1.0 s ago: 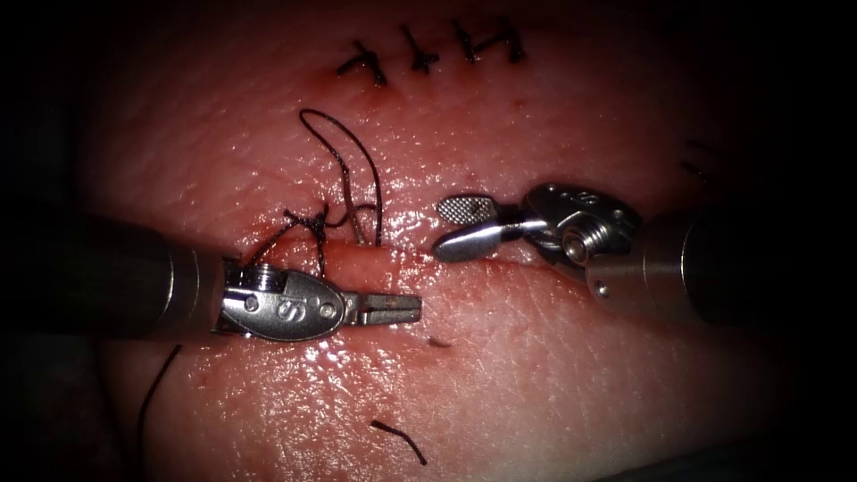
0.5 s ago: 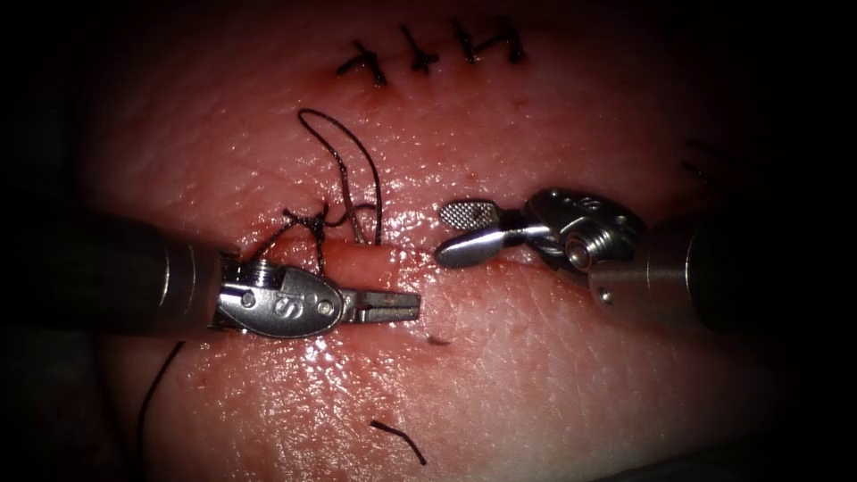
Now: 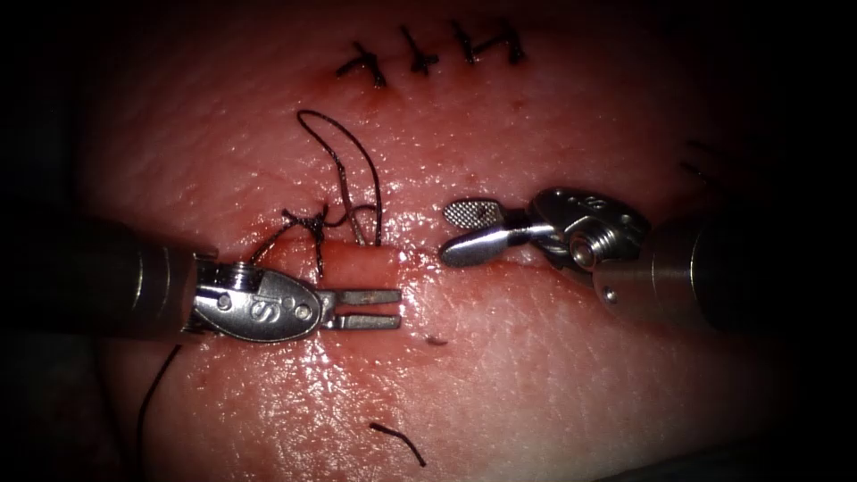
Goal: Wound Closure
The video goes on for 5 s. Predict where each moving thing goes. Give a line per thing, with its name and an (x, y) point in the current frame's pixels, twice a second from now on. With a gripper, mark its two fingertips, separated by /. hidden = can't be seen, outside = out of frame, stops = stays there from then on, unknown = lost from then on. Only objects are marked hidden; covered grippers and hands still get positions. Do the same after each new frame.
curved suture needle: (380, 270) (380, 270) (380, 270) (380, 270) (377, 268) (372, 264) (376, 272) (383, 283) (388, 296) (394, 309) (384, 297)
black suture thread: (344, 174) (344, 174) (344, 174) (344, 174) (341, 172) (337, 169) (338, 177) (341, 187) (364, 220) (392, 260) (388, 246)
left gripper: (400, 296)/(400, 323) (410, 265)/(411, 375) (428, 272)/(429, 382) (445, 280)/(448, 388) (452, 295)/(454, 375) (451, 316)/(453, 348) (449, 319)/(451, 341) (446, 319)/(449, 339) (438, 312)/(439, 329) (428, 303)/(427, 317) (422, 289)/(418, 301)
right gripper: (443, 213)/(439, 257) (443, 212)/(439, 256) (444, 212)/(440, 257) (444, 213)/(440, 258) (448, 210)/(444, 256) (453, 206)/(449, 251) (455, 214)/(452, 259) (456, 227)/(454, 271) (455, 246)/(455, 294) (453, 268)/(455, 320) (450, 277)/(451, 331)

